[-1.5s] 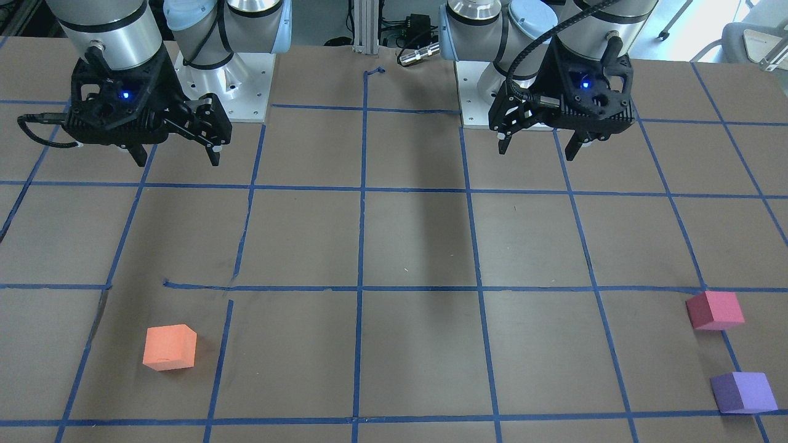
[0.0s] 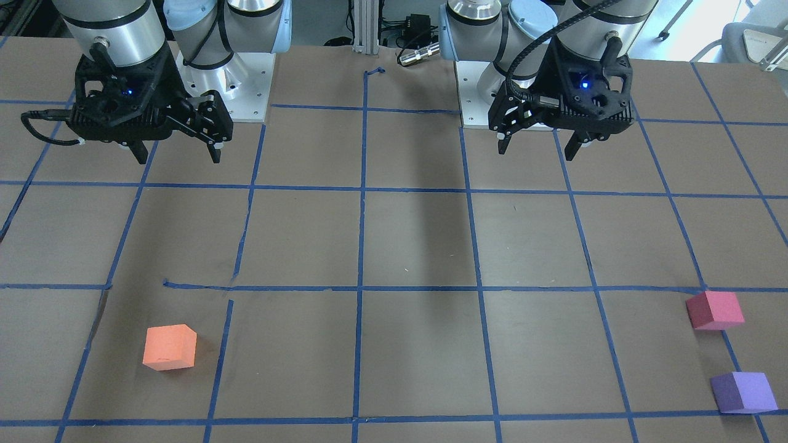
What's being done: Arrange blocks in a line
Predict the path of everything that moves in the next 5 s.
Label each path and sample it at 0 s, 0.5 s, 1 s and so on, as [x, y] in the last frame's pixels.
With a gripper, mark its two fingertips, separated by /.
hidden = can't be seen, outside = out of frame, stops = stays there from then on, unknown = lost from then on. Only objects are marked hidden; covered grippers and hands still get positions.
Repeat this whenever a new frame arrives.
orange block: [170, 347] [170, 347] [170, 347] [170, 347] [170, 347] [171, 347] [195, 349] [219, 351] [258, 349] [331, 340] [377, 334]
robot's right gripper: [215, 159]/[148, 159] [215, 161]/[148, 161] [213, 180]/[147, 182] [185, 248]/[120, 258] [181, 323]/[122, 334] [189, 345]/[134, 355] [192, 347]/[144, 356] [189, 350]/[156, 356] [277, 347]/[244, 351] [365, 338]/[334, 338] [393, 336]/[363, 335]

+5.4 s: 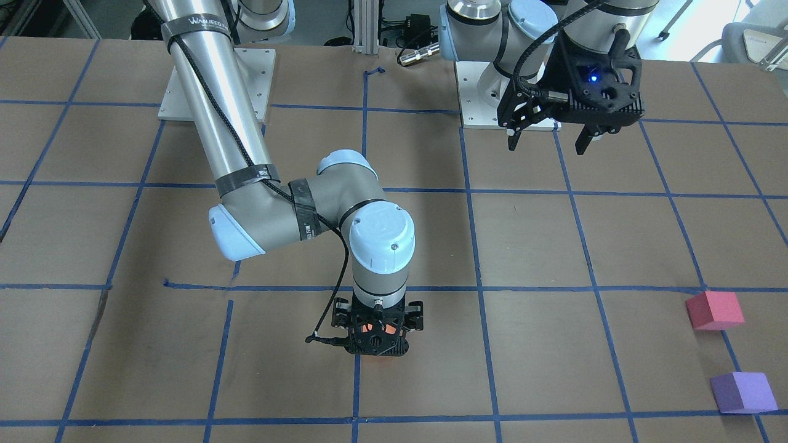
robot's left gripper: [575, 151]/[513, 148] [573, 151]/[512, 147] [574, 149]/[513, 145] [571, 149]/[510, 145] [568, 153]/[508, 149] [548, 194]/[490, 192] [491, 271]/[437, 270] [425, 313]/[374, 313] [403, 325]/[354, 325] [403, 329]/[356, 329] [402, 333]/[361, 333]
robot's right gripper: [400, 332]/[352, 329] [364, 290]/[310, 284] [267, 232]/[205, 225] [214, 210]/[149, 207] [209, 206]/[142, 203] [208, 205]/[141, 202] [204, 214]/[137, 213] [194, 216]/[125, 214] [186, 214]/[117, 211] [199, 183]/[129, 183] [219, 173]/[153, 175]

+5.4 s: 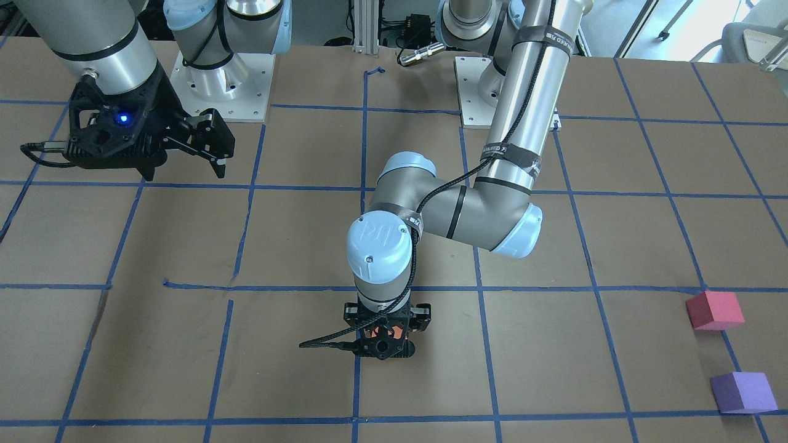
orange block: [384, 332] [485, 324] [587, 317] [688, 309] [721, 323] [751, 337] [746, 339] [742, 340] [735, 342] [732, 343] [729, 344]
robot's left gripper: [404, 333]/[376, 333] [482, 325]/[452, 327] [606, 305]/[576, 309] [697, 305]/[667, 305] [749, 325]/[720, 324] [759, 334]/[731, 334] [755, 336]/[728, 336] [749, 338]/[722, 338] [744, 342]/[717, 341] [739, 345]/[712, 345] [735, 345]/[709, 345]

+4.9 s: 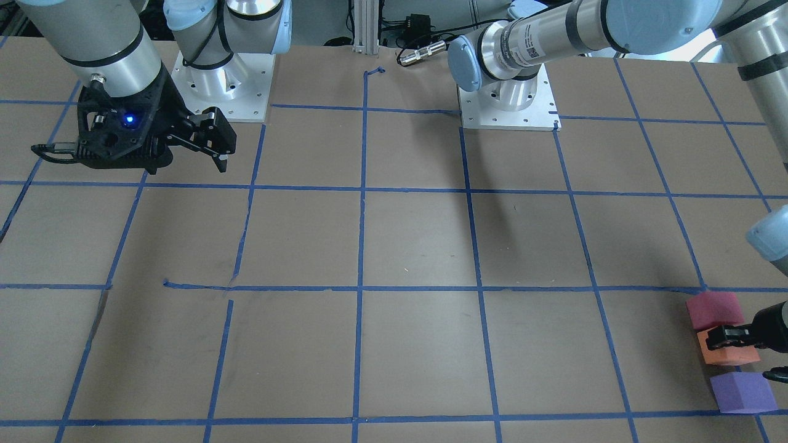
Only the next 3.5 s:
robot's left gripper: [735, 345]/[709, 345] [732, 343]/[706, 342] [749, 339]/[705, 338] [780, 288]/[731, 286] [772, 181]/[719, 177] [674, 167]/[616, 168] [564, 174]/[501, 175] [544, 162]/[482, 161]

